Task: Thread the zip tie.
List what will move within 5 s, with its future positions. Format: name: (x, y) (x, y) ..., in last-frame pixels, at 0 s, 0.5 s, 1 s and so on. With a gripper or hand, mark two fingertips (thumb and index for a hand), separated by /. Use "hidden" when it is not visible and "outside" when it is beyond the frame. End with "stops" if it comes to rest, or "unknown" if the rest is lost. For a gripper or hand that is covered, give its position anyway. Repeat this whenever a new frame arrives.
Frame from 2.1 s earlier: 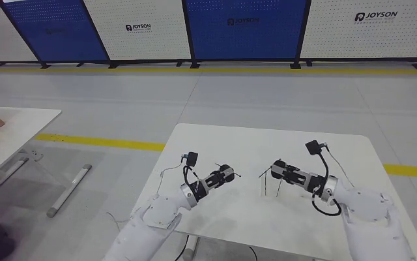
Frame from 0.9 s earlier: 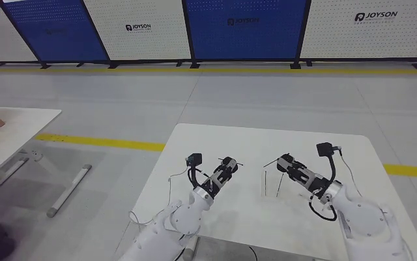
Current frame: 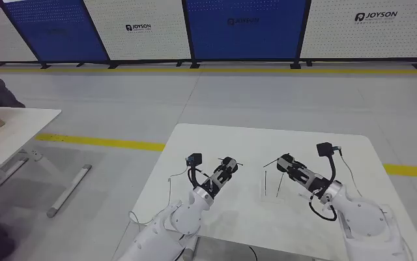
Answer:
black zip tie: (276, 160) (276, 160) (271, 158) (266, 157) (262, 157) (256, 158) stops
white VR headset: hidden (10, 65) (48, 60) (86, 55) (133, 77) (96, 134) hidden hidden hidden hidden hidden
human hand: outside (5, 53)/(2, 55) (44, 50)/(43, 51) (83, 46)/(85, 48) (121, 68)/(125, 67) (82, 126)/(91, 124) outside outside outside outside outside
robot's right gripper: (276, 159)/(276, 159) (276, 159)/(276, 159) (270, 156)/(270, 156) (268, 156)/(268, 156) (263, 157)/(264, 157) (256, 157)/(256, 157) (256, 157)/(256, 157) (257, 157)/(257, 157) (255, 158)/(256, 158) stops

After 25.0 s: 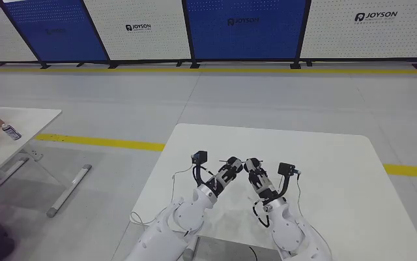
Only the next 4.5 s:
robot's left gripper: (241, 159)/(241, 159) (234, 161)/(246, 157) (232, 162)/(246, 156) (239, 157)/(239, 157) (240, 158)/(240, 158) (239, 157)/(240, 157) (239, 157)/(240, 157) (238, 156)/(238, 156) (235, 154)/(235, 154) (234, 152)/(234, 152)
robot's right gripper: (246, 159)/(246, 159) (248, 159)/(248, 159) (250, 158)/(250, 158) (248, 159)/(248, 159) (244, 159)/(244, 159) (246, 159)/(246, 159) (244, 158)/(247, 159) (242, 159)/(252, 160) (252, 162)/(270, 166) (261, 159)/(283, 164)

